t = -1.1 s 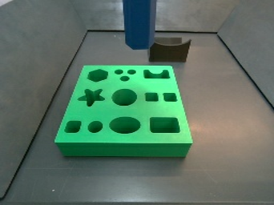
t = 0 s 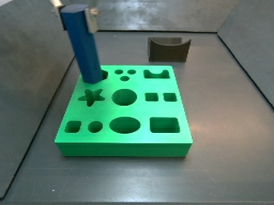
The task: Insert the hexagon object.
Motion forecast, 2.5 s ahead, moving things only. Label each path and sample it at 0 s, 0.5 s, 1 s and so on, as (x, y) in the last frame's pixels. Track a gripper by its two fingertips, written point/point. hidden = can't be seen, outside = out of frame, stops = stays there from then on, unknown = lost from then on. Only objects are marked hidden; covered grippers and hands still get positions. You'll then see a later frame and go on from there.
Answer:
blue hexagonal peg: (83, 44) (80, 42) (80, 43) (83, 42) (91, 44) (98, 48)
robot gripper: (66, 30)/(92, 33) (64, 27)/(89, 30) (65, 27)/(89, 31) (68, 26)/(92, 32) (77, 27)/(101, 34) (84, 30)/(109, 38)

